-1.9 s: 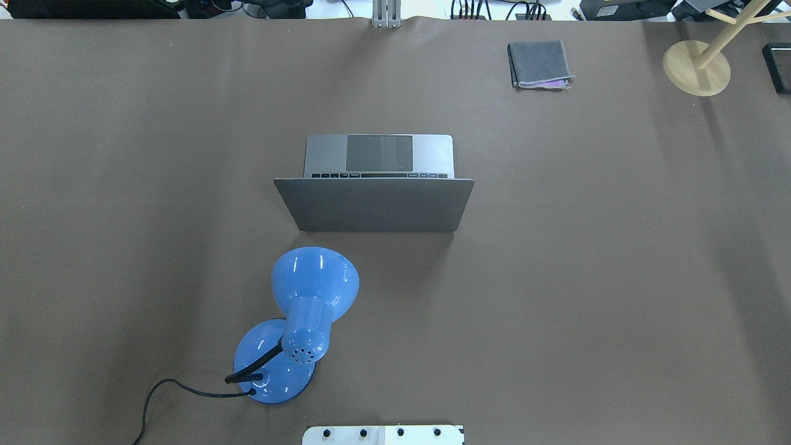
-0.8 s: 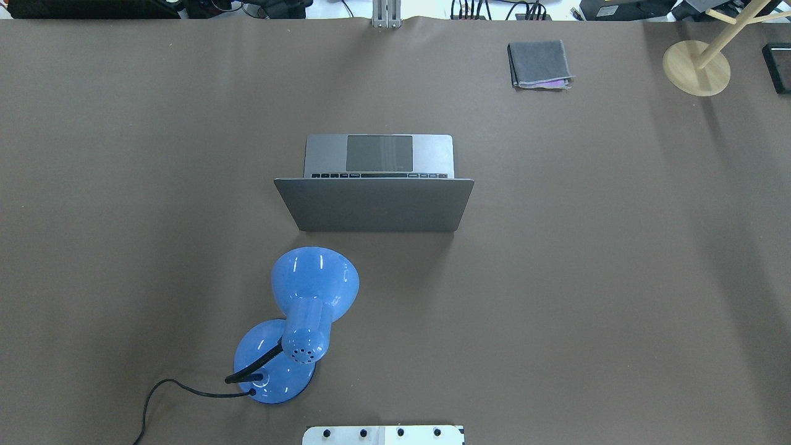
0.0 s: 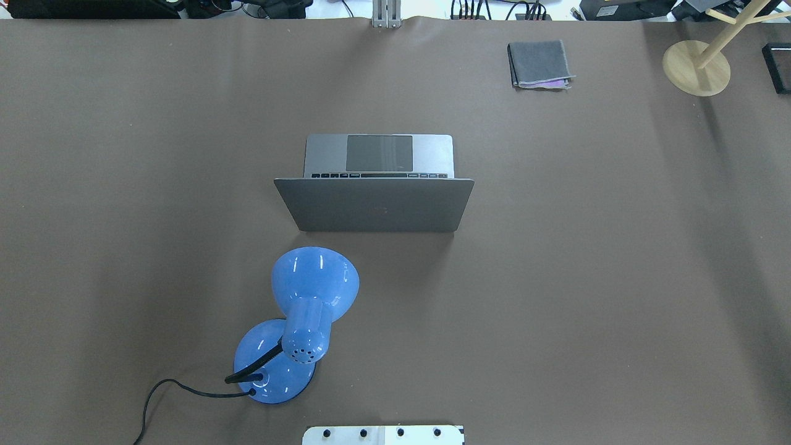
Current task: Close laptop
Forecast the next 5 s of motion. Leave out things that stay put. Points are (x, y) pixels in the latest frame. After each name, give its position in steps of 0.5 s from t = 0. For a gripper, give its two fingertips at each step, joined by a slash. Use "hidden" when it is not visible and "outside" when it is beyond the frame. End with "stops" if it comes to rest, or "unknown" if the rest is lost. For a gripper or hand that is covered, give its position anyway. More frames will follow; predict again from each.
robot's left gripper: outside outside outside (49, 131)/(75, 148) (166, 197)/(170, 199) (240, 237)/(240, 237) (290, 239)/(290, 239) (300, 234)/(300, 234) (303, 215)/(303, 215) (303, 178)/(303, 178) (294, 154)/(294, 154)
robot's right gripper: outside outside outside (700, 188)/(730, 188) (624, 213)/(625, 213) (522, 220)/(522, 220) (462, 219)/(462, 219) (449, 211)/(449, 211) (453, 199)/(453, 199) (452, 182)/(452, 182) (449, 168)/(449, 168)

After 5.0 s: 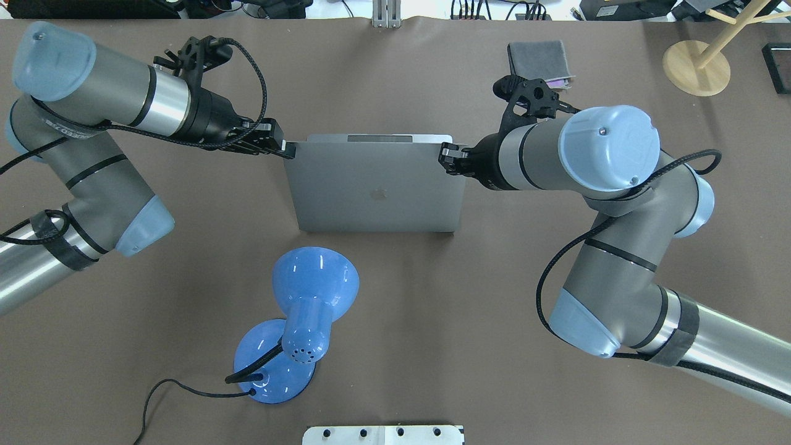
robot's left gripper: (294, 154)/(294, 154) (294, 141)/(294, 141) (302, 127)/(302, 127) (301, 124)/(301, 124) (317, 147)/(317, 147) (324, 151)/(324, 151) (272, 120)/(274, 120) (115, 109)/(149, 115) outside/(13, 115) outside outside
robot's right gripper: (449, 168)/(449, 168) (449, 145)/(449, 145) (444, 137)/(444, 137) (447, 134)/(447, 134) (449, 143)/(449, 143) (443, 143)/(443, 143) (491, 128)/(491, 128) (587, 129)/(611, 133) (767, 161)/outside outside outside

